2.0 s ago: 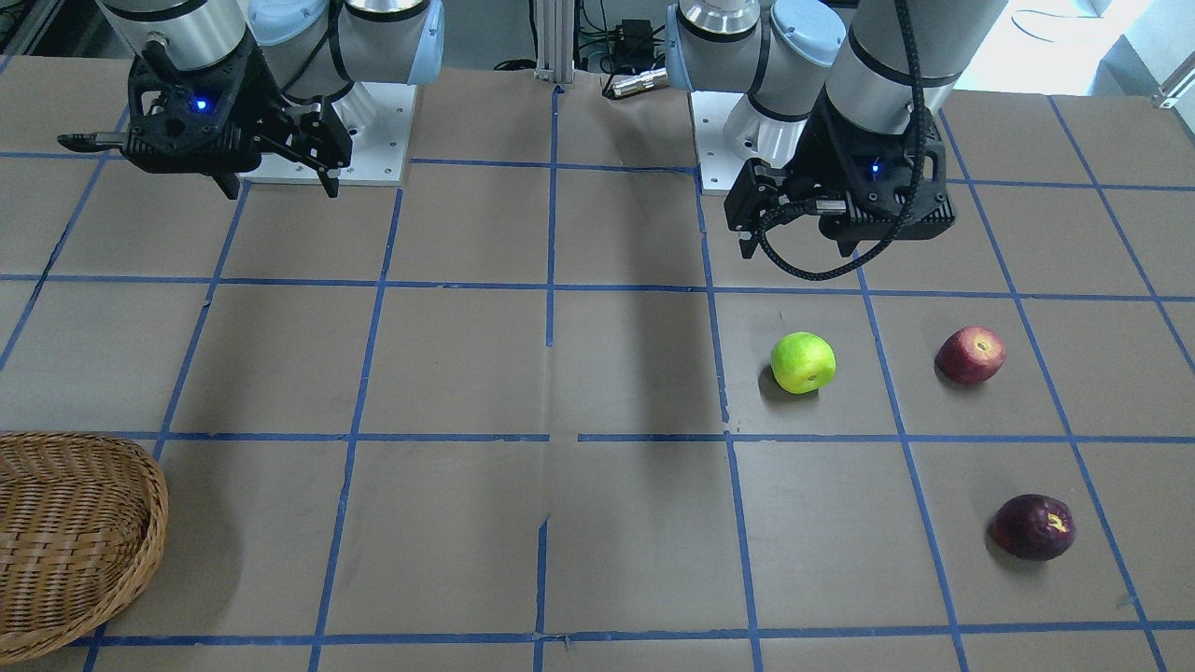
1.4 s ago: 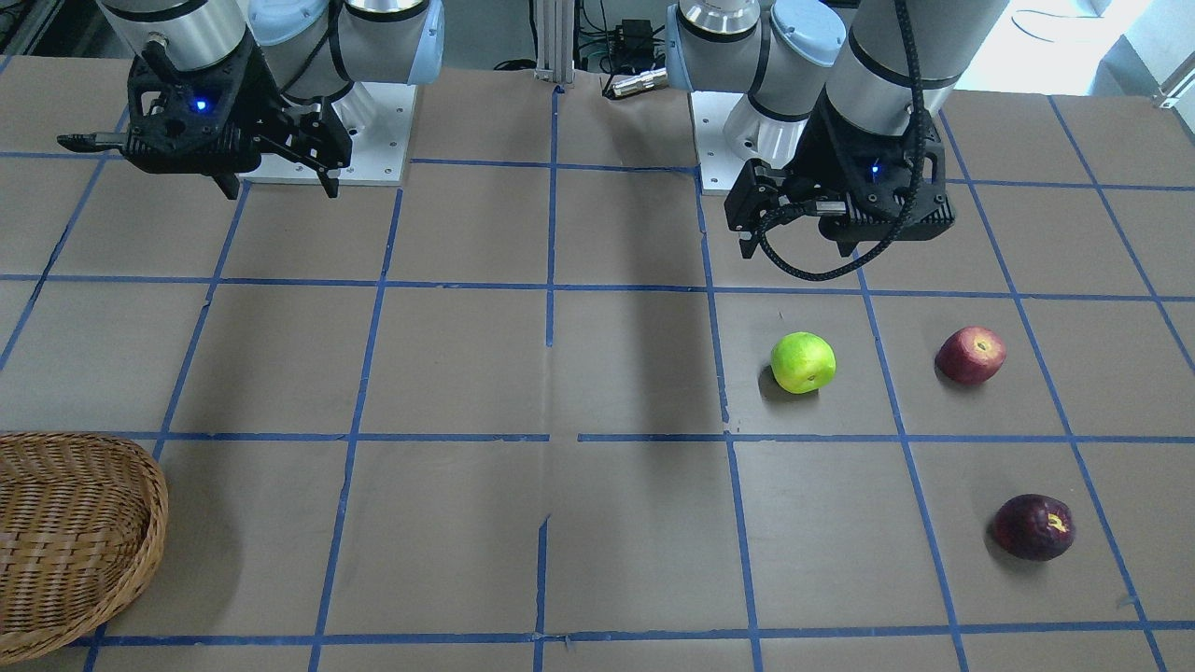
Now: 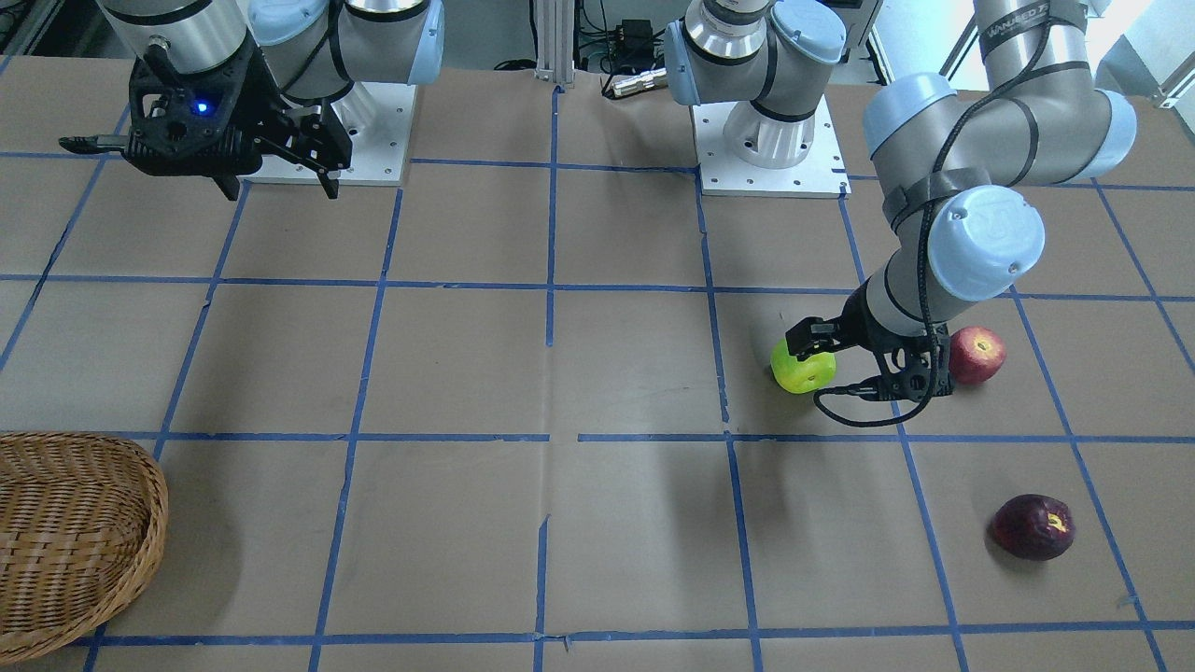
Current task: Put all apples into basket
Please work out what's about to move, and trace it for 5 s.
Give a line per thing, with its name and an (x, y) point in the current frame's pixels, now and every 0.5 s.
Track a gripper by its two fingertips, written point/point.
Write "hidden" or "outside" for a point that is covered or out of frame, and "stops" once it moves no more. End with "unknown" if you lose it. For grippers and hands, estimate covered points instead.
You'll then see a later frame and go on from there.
green apple: (803, 362) (803, 362) (800, 363) (719, 380) (638, 396) (556, 413) stops
robot's left gripper: (867, 347)/(799, 353) (840, 358)/(777, 363) (828, 364)/(771, 365) (799, 381)/(746, 385) (671, 395)/(615, 410) (581, 402)/(525, 418) (586, 404)/(521, 421) (696, 398)/(621, 411) (882, 387)/(803, 382) (969, 363)/(899, 346) (1008, 364)/(945, 344)
robot's right gripper: (333, 194)/(242, 196) (333, 194)/(243, 195) (334, 194)/(244, 195) (333, 196)/(243, 196) (333, 197)/(243, 197) (333, 199)/(243, 199) (331, 204)/(242, 202) (361, 242)/(279, 243) (451, 311)/(373, 316) (527, 358)/(453, 358) (562, 391)/(491, 397)

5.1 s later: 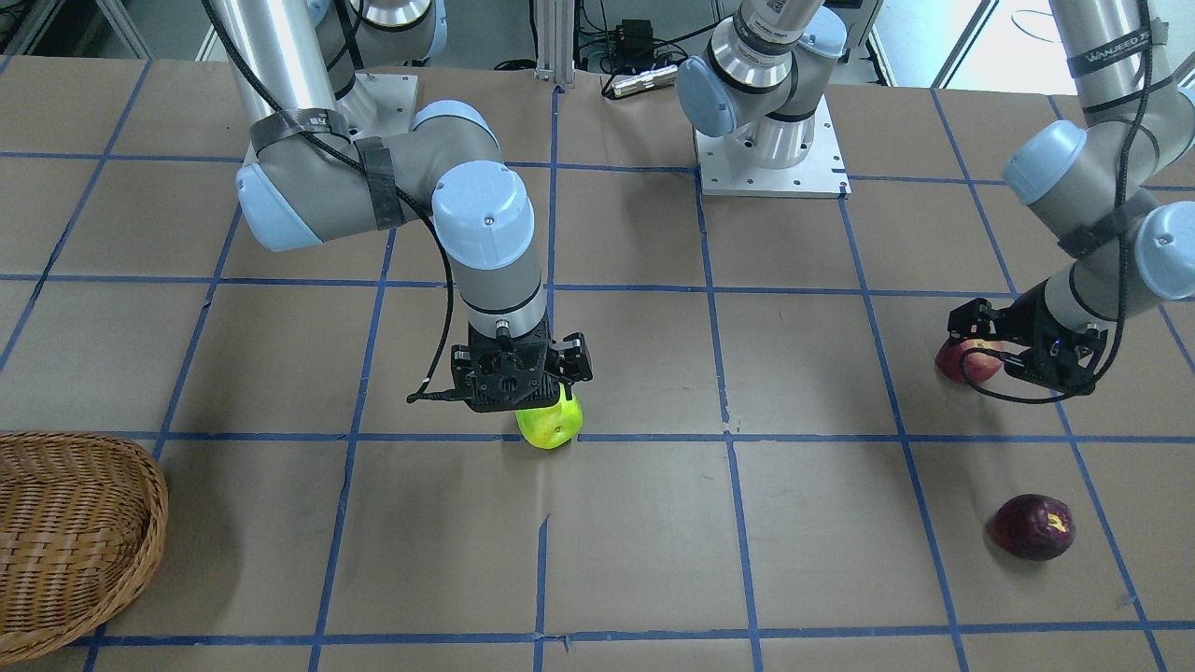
green apple: (549, 414) (549, 414) (549, 416) (549, 417) (507, 403) (366, 369) (164, 367) hidden hidden hidden hidden
red apple: (971, 355) (971, 355) (970, 364) (968, 375) (935, 391) (825, 413) (658, 432) (569, 438) (550, 432) stops
robot's left gripper: (1010, 362)/(947, 343) (1005, 357)/(944, 339) (993, 365)/(937, 348) (998, 368)/(948, 355) (973, 397)/(917, 388) (850, 412)/(791, 416) (670, 424)/(614, 436) (581, 429)/(529, 442) (584, 407)/(518, 423) (697, 406)/(623, 417) (923, 460)/(843, 457)
robot's right gripper: (564, 393)/(493, 399) (572, 396)/(504, 406) (578, 398)/(512, 409) (581, 412)/(518, 422) (560, 401)/(496, 411) (391, 350)/(316, 356) (187, 340)/(108, 345) (59, 401)/outside outside outside outside

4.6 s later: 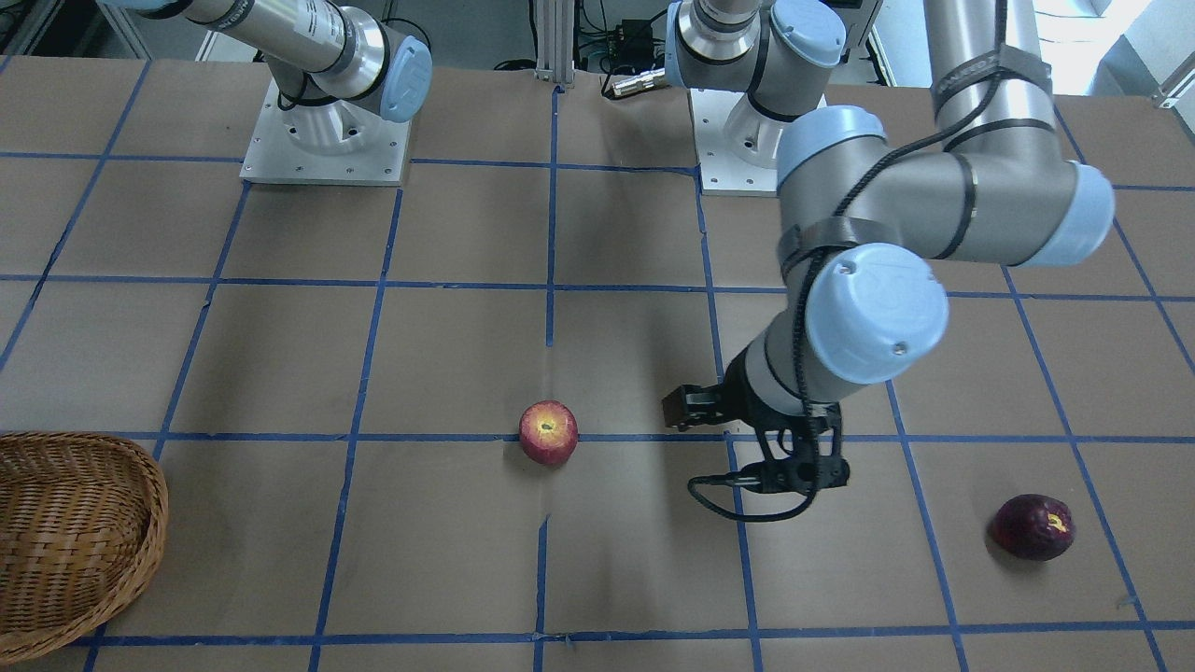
red apple: (547, 431) (547, 431) (547, 431) (547, 431) (547, 431) (547, 431) (547, 432) (548, 435) (549, 438) (425, 431) (285, 427)
dark purple apple: (1031, 526) (1031, 526) (1031, 526) (1031, 526) (1029, 526) (1004, 519) (957, 509) (875, 493) (792, 477) (689, 468) (595, 459)
robot's left gripper: (765, 416)/(689, 422) (974, 481)/(894, 473) (1080, 518)/(1001, 499) (1091, 531)/(1017, 510) (1071, 540)/(1003, 520) (1055, 539)/(997, 522) (982, 514)/(923, 501) (892, 488)/(832, 485) (821, 474)/(763, 479) (736, 470)/(677, 481) (620, 446)/(562, 460)
robot's right gripper: outside outside outside (50, 453)/outside (285, 441)/(200, 425) (457, 424)/(379, 407) (552, 431)/(483, 412) (578, 428)/(514, 411) (580, 435)/(520, 419) (539, 442)/(485, 425) (301, 425)/(243, 407)

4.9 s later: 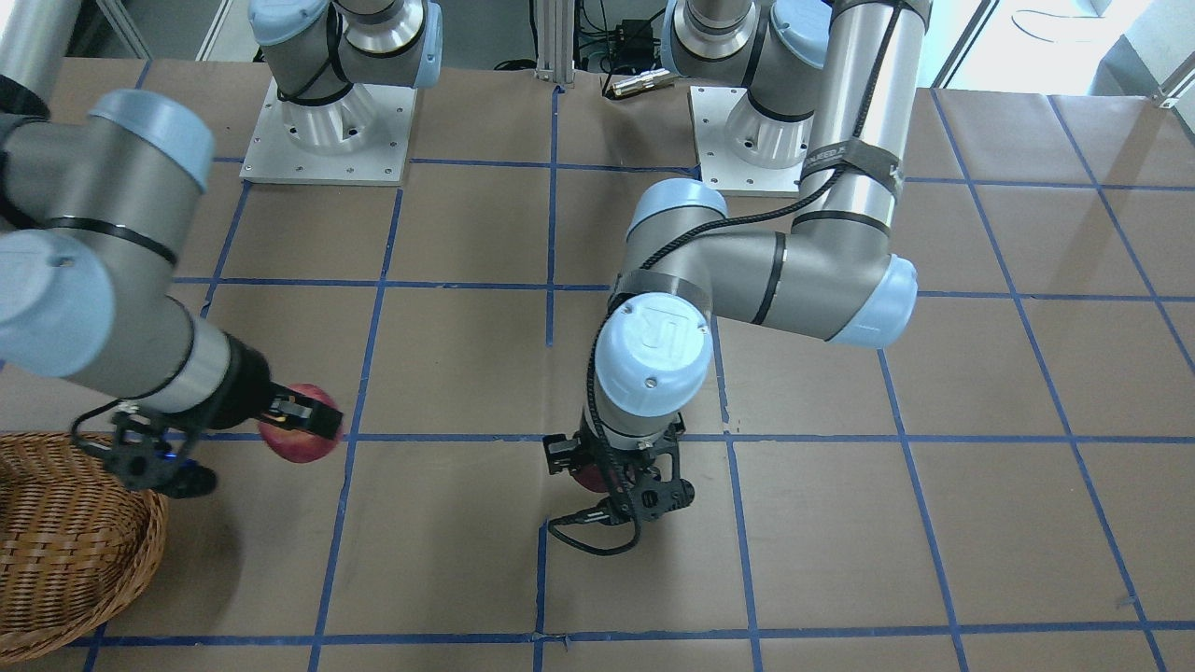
red apple: (299, 424) (203, 447) (108, 471) (13, 494) (9, 499) (15, 501) stops
dark purple apple: (597, 461) (581, 446) (564, 431) (547, 416) stops
robot's left gripper: (635, 452)/(577, 465) (569, 420)/(515, 431) (577, 407)/(515, 420) (602, 361)/(527, 377) (681, 271)/(597, 279) (753, 236)/(668, 228) (812, 260)/(725, 248) (823, 251)/(735, 242) stops
robot's right gripper: (342, 428)/(284, 409) (134, 427)/(64, 420) (30, 475)/outside (25, 492)/outside (32, 497)/outside (44, 481)/outside (131, 445)/(52, 436) (337, 430)/(262, 409) (484, 414)/(414, 391) (551, 414)/(485, 392) (574, 419)/(509, 399)

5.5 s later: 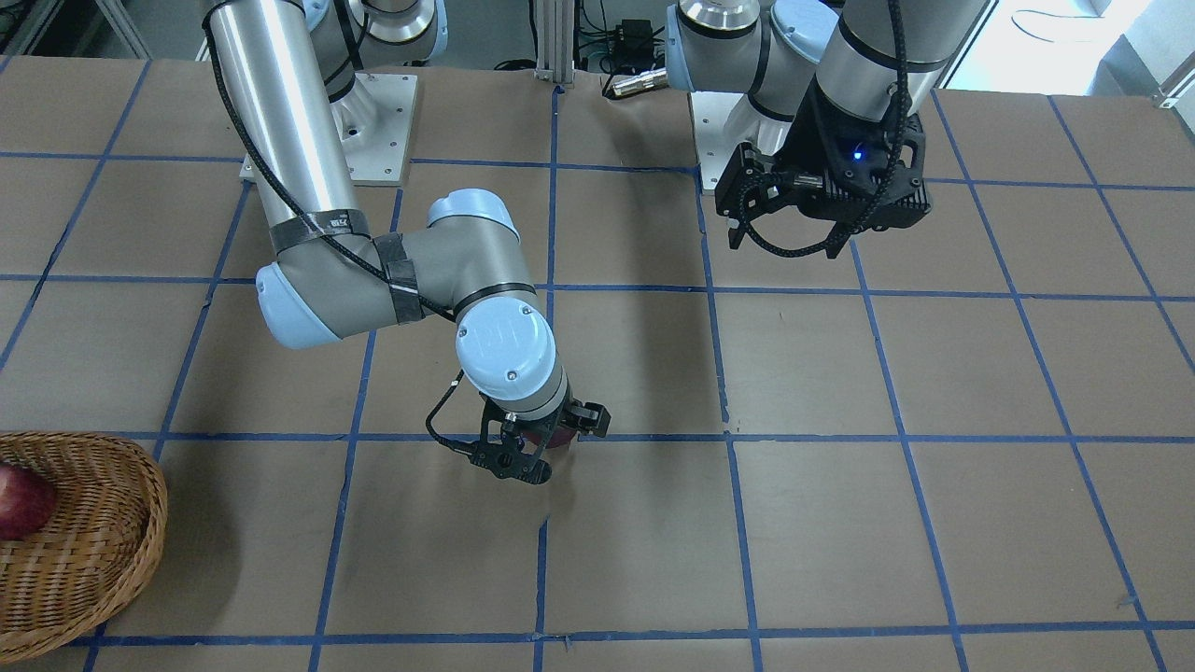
dark purple apple: (547, 418) (516, 416) (444, 419) (281, 432) (117, 445) (81, 468) (83, 494) (84, 520) stops
robot's right gripper: (583, 424)/(521, 405) (570, 421)/(517, 404) (473, 420)/(417, 392) (233, 420)/(165, 394) (126, 443)/(55, 421) (108, 499)/(41, 477) (115, 516)/(50, 496) (121, 531)/(57, 511) (126, 526)/(52, 502) (110, 470)/(31, 446) (205, 347)/(118, 332)

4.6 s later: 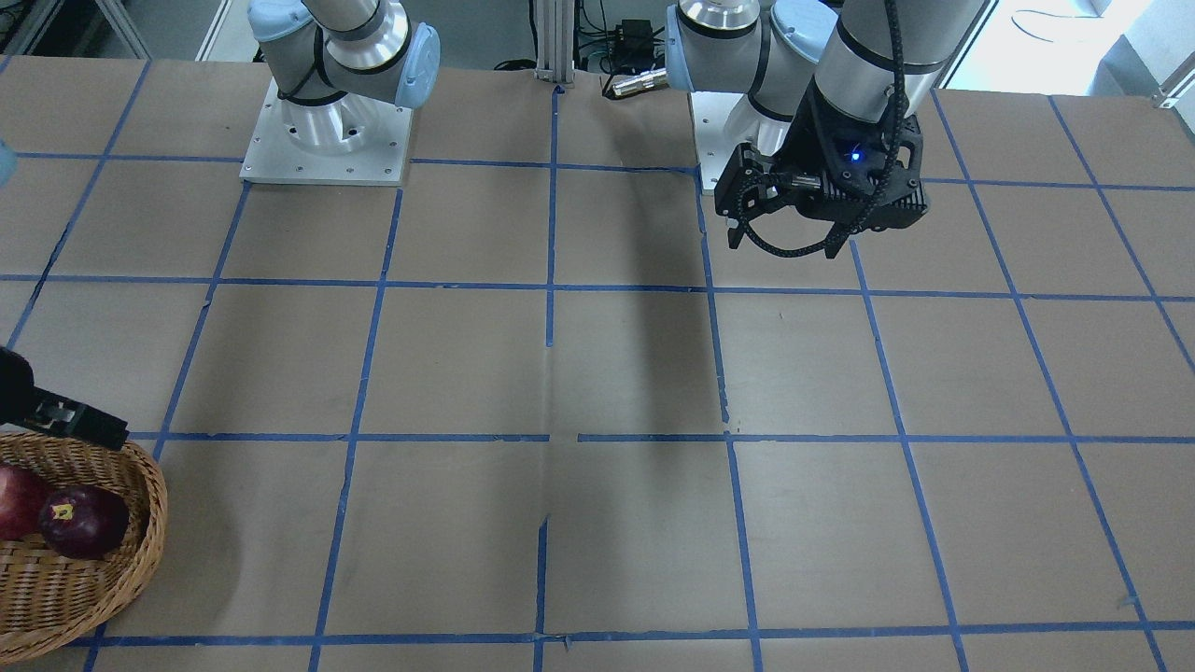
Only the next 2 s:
robot's right gripper: (123, 439)/(42, 416) (246, 310)/(159, 298) (310, 221)/(220, 217) (321, 196)/(229, 193) (322, 191)/(231, 188)

